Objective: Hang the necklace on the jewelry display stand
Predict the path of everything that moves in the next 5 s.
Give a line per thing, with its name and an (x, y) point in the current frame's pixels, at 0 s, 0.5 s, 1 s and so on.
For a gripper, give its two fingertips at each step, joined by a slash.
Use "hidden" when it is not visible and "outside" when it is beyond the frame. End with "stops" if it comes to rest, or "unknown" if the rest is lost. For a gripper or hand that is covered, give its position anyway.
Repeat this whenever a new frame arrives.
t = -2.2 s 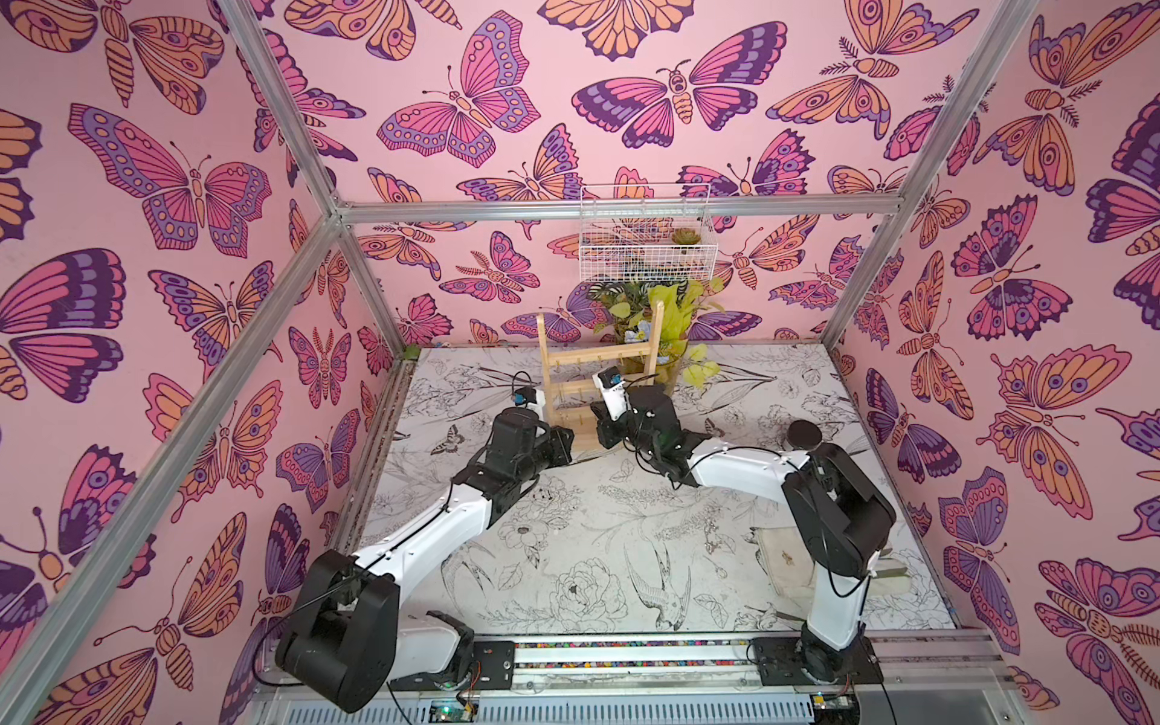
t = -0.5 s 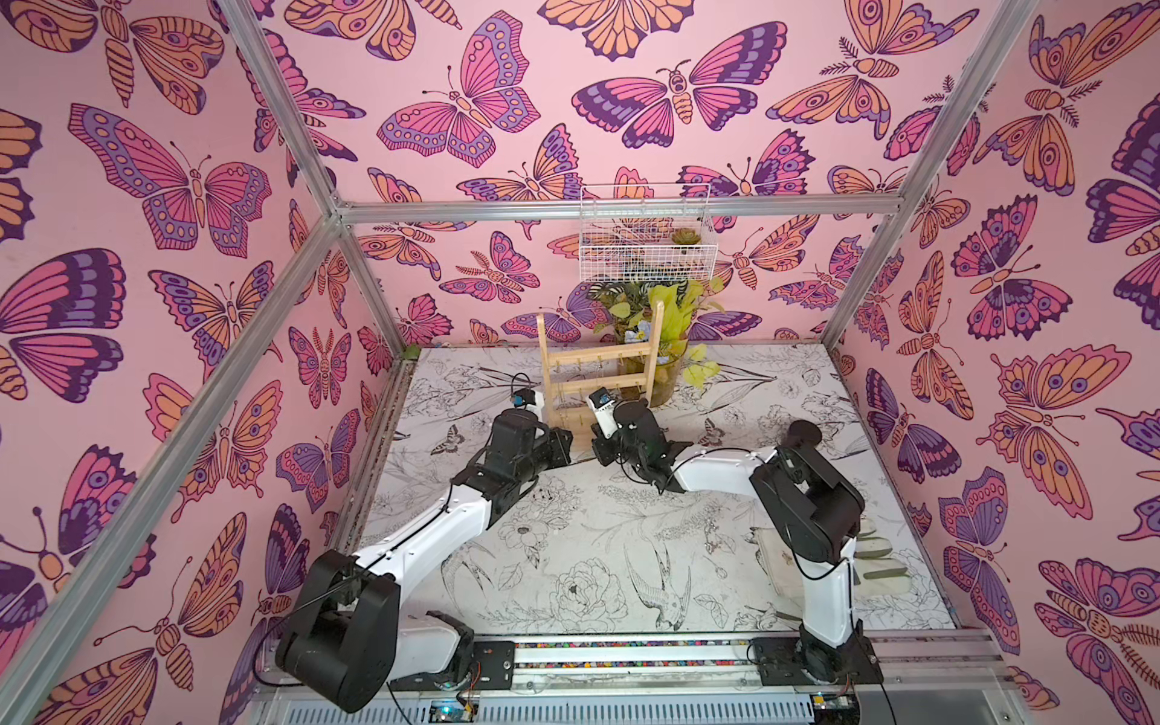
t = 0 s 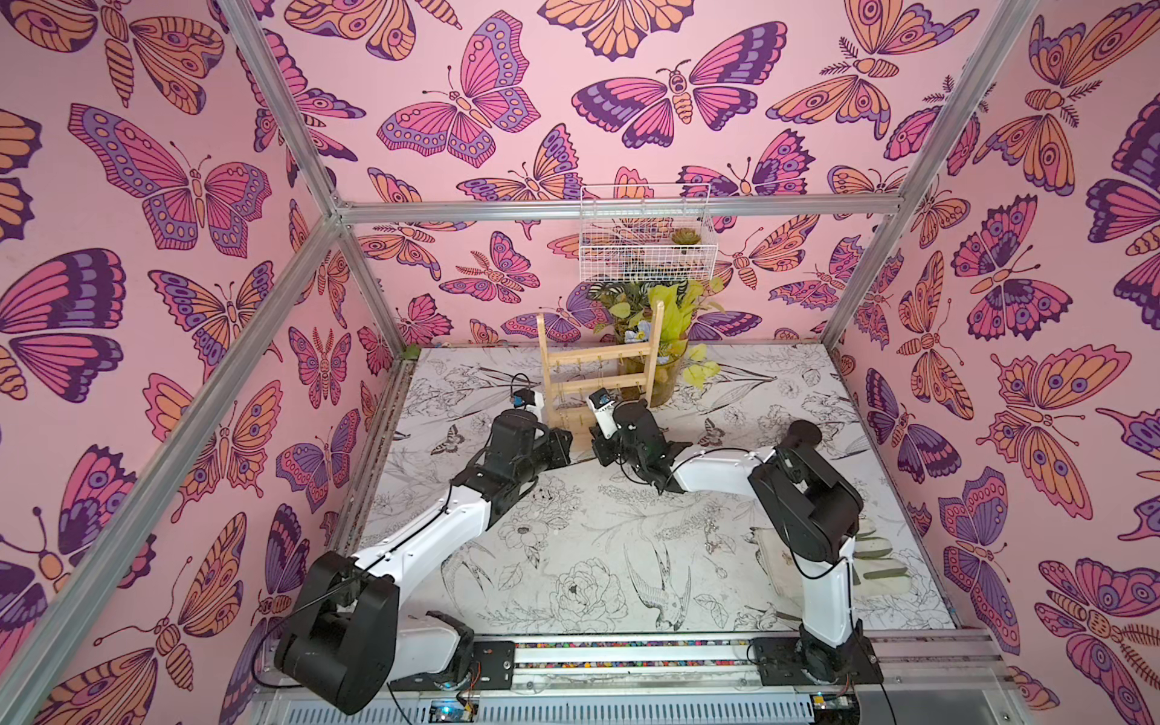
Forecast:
robot's right gripper: (590, 430)/(595, 426) (592, 431)/(603, 424) (602, 422)/(612, 416) (603, 406)/(614, 400) stops

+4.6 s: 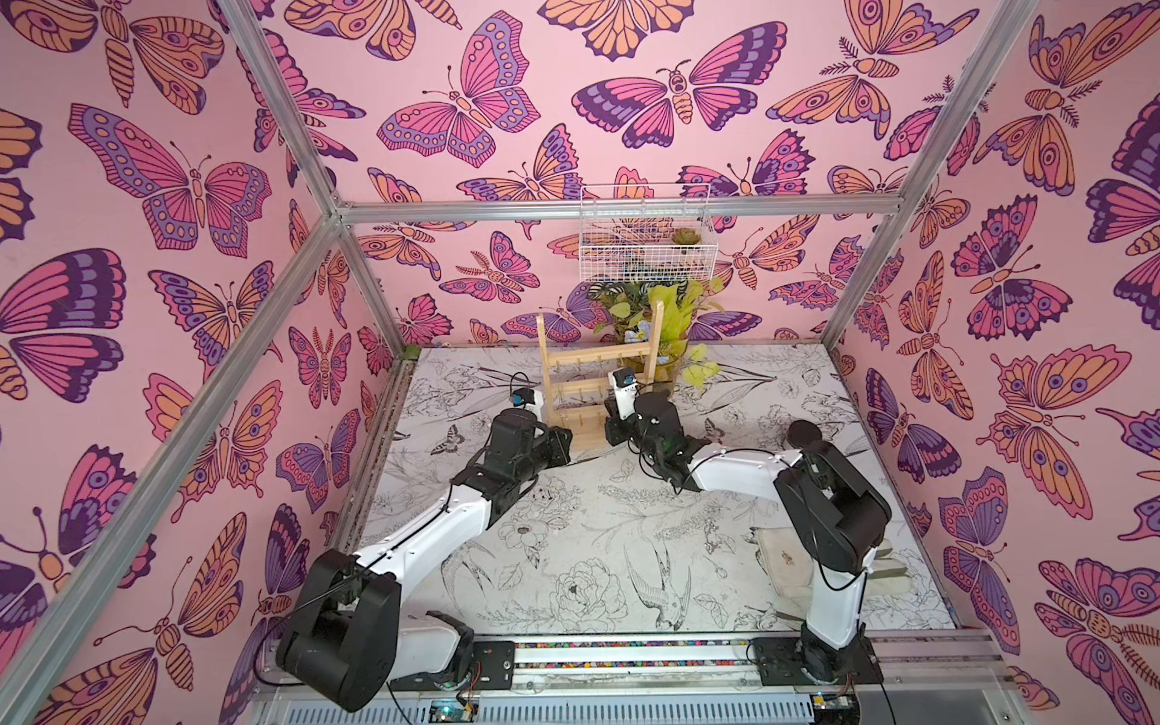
thin chain necklace: (591, 446) (591, 446) (591, 446) (607, 449) (633, 483) (650, 518) (651, 524) (647, 523) (647, 518) (666, 511) (689, 503)
robot's left gripper: (564, 435)/(571, 433) (564, 435)/(571, 433) (564, 435)/(571, 433) (576, 443)/(583, 443) (567, 468)/(577, 467) (584, 509)/(595, 510) (585, 513)/(595, 515) (574, 512)/(585, 513) (575, 512)/(585, 512) (591, 510)/(602, 511) (654, 481)/(666, 496)
robot's right gripper: (605, 402)/(605, 402) (604, 401)/(606, 400) (604, 402)/(609, 400) (623, 405)/(633, 401) (681, 450)/(699, 449) (710, 516)/(728, 517) (713, 529)/(726, 530) (716, 527)/(717, 527) (714, 509)/(714, 509) (715, 496)/(715, 496) (709, 466)/(709, 466)

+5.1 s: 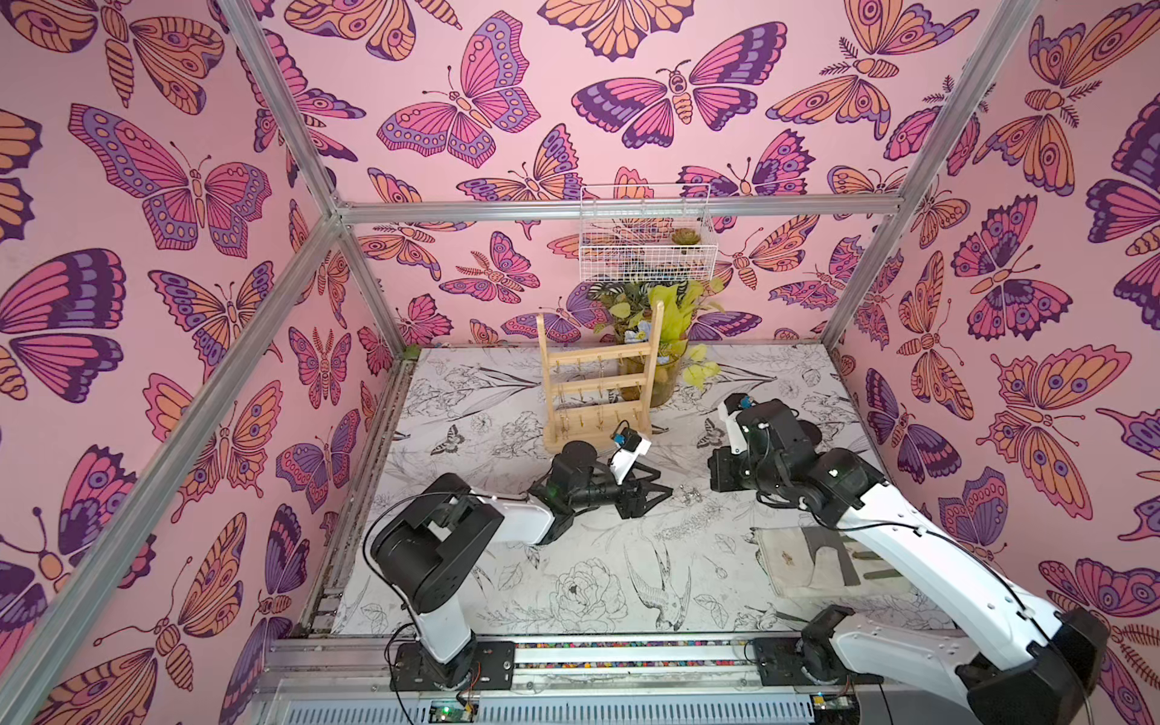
thin chain necklace: (692, 502) (679, 496) (671, 493) (671, 493) (671, 493) (672, 492) (676, 488) (676, 481) (668, 469) (659, 464) (654, 464)
robot's left gripper: (661, 476)/(673, 492) (639, 447)/(654, 461) (598, 463)/(616, 470) (590, 462)/(608, 469) (589, 463)/(607, 469) (590, 466)/(607, 472) (606, 475)/(622, 482) (641, 466)/(655, 480) (655, 458)/(667, 474) (655, 455)/(668, 471) (657, 447)/(666, 460)
robot's right gripper: (708, 463)/(708, 463) (690, 474)/(700, 473) (668, 484)/(678, 483) (675, 484)/(683, 482) (679, 488)/(684, 487) (682, 488)/(682, 488) (682, 470)/(682, 470) (680, 446)/(680, 446) (673, 425)/(673, 425) (663, 420)/(663, 420) (657, 424)/(657, 424)

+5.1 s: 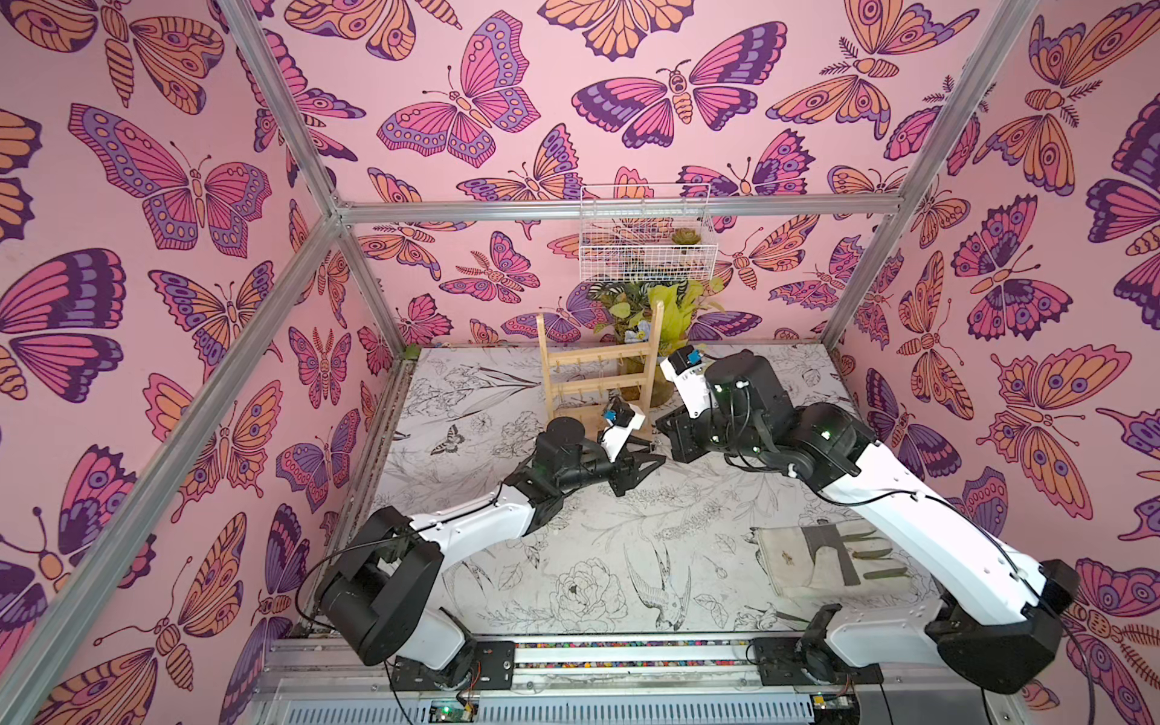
thin chain necklace: (652, 464) (652, 464) (654, 464) (654, 464) (654, 464) (654, 464) (654, 464) (652, 473) (650, 470) (641, 462) (631, 455)
robot's left gripper: (657, 447)/(666, 459) (659, 449)/(665, 458) (660, 452)/(667, 461) (660, 455)/(665, 462) (660, 455)/(664, 461) (662, 457)/(662, 458) (664, 463)/(664, 463) (663, 470)/(663, 471) (658, 461)/(658, 461) (640, 433)/(640, 433) (634, 420)/(635, 420)
robot's right gripper: (657, 425)/(657, 425) (657, 424)/(657, 424) (659, 422)/(659, 422) (661, 420)/(661, 420) (661, 420)/(661, 420) (659, 421)/(659, 421) (658, 422)/(658, 422) (645, 439)/(647, 438) (652, 436)/(667, 429) (658, 452)/(670, 445) (635, 451)/(645, 443)

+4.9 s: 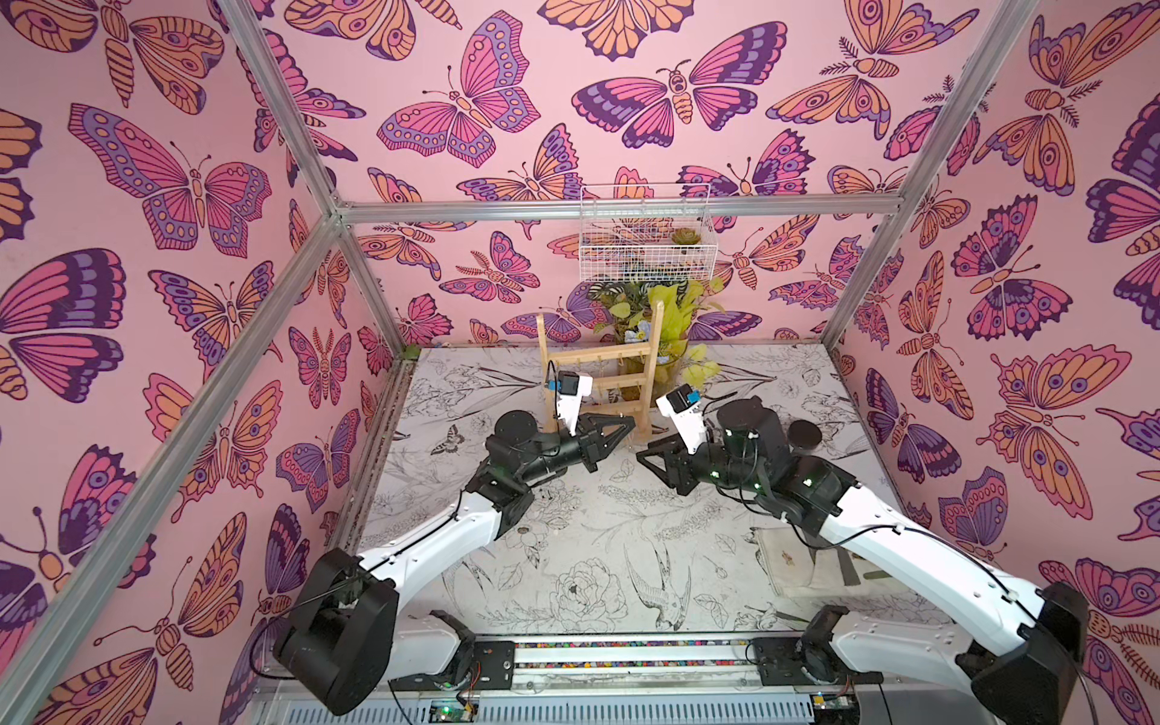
robot's right gripper: (637, 456)/(648, 448) (631, 434)/(639, 428) (630, 432)/(637, 427) (626, 429)/(632, 424) (627, 425)/(627, 425) (636, 420)/(636, 420) (640, 411)/(640, 411) stops

